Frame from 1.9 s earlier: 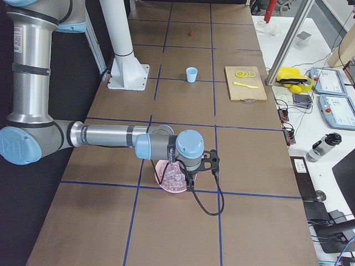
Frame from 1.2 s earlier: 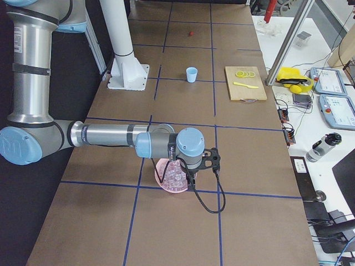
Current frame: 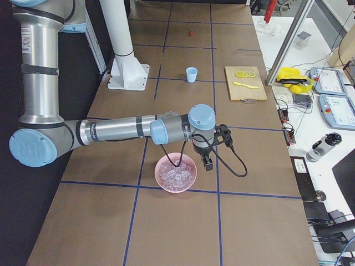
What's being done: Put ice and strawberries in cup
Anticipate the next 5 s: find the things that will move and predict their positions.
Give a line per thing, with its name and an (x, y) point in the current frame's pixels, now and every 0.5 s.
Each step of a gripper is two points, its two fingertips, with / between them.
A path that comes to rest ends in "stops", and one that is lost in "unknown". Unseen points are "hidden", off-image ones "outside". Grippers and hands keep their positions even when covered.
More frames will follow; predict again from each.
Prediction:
clear ice cube: (190, 176) (190, 176) (190, 176) (190, 176) (190, 176) (190, 176) (190, 176) (190, 176) (190, 175) (195, 161) (200, 146)
robot's right gripper: (201, 149)/(207, 167) (193, 154)/(200, 169) (184, 160)/(191, 172) (182, 168)/(188, 178) (180, 168)/(186, 178) (180, 168)/(186, 177) (180, 169)/(187, 178) (180, 170)/(185, 178) (181, 172)/(184, 177) (183, 172)/(186, 175) (189, 156)/(191, 160)

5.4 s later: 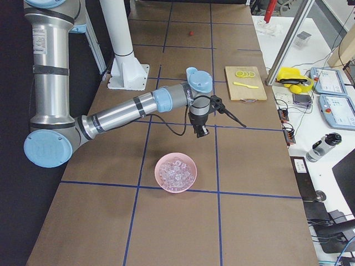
clear ice cube: (204, 135) (199, 111) (193, 86) (190, 68) (190, 68) (191, 68) (191, 68) (191, 68) hidden hidden hidden
robot's right gripper: (197, 132)/(199, 136) (205, 91)/(206, 94) (194, 71)/(194, 73) (189, 66)/(189, 68) (191, 64)/(191, 66) (191, 65)/(191, 67) (191, 65)/(191, 68) (191, 61)/(191, 68) (191, 59)/(191, 68) (194, 59)/(194, 68) (190, 72)/(192, 81)

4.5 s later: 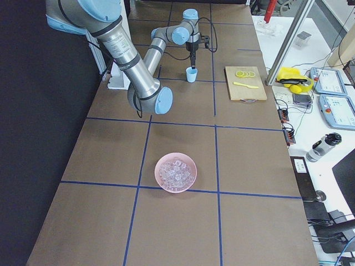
robot's right gripper: (193, 60)/(194, 69) (190, 73)/(192, 82) (187, 95)/(192, 106) (183, 125)/(191, 137) (179, 148)/(189, 161) (179, 162)/(185, 172) (179, 166)/(184, 174) (180, 169)/(184, 175) (178, 171)/(182, 177) stops

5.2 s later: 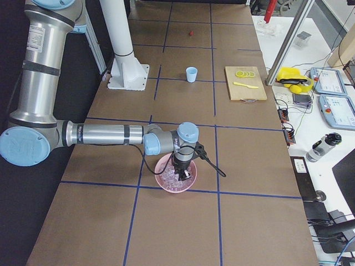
clear ice cube: (184, 180) (184, 180) (184, 180) (184, 180) (184, 180) (184, 178) (186, 171) (188, 164) (194, 141) (204, 106) (203, 85)
robot's right gripper: (176, 173)/(180, 179) (175, 174)/(179, 180) (175, 174)/(179, 180) (175, 175)/(178, 181) (174, 175)/(178, 181) (174, 176)/(177, 182) (175, 177)/(177, 180) (178, 168)/(181, 171) (190, 141)/(192, 145) (204, 105)/(206, 108) (198, 75)/(198, 78)

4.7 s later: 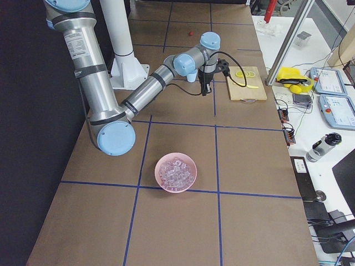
clear ice cube: (207, 94) (201, 80) (194, 67) (194, 67) (193, 67) (192, 68) hidden hidden hidden hidden hidden
robot's right gripper: (203, 92)/(204, 95) (195, 68)/(196, 71) (193, 65)/(193, 67) (193, 65)/(193, 67) (191, 65)/(191, 67) (191, 64)/(191, 68) (191, 62)/(191, 68) (191, 59)/(191, 68) (193, 56)/(193, 65) (196, 70)/(199, 79) (194, 97)/(200, 109)

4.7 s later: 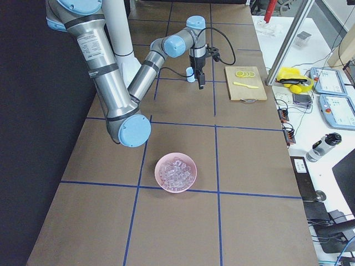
robot's right gripper: (196, 79)/(201, 88) (191, 108)/(197, 121) (179, 133)/(185, 148) (173, 151)/(179, 167) (171, 157)/(176, 172) (169, 160)/(174, 174) (167, 162)/(172, 175) (166, 165)/(171, 177) (166, 167)/(170, 178) stops

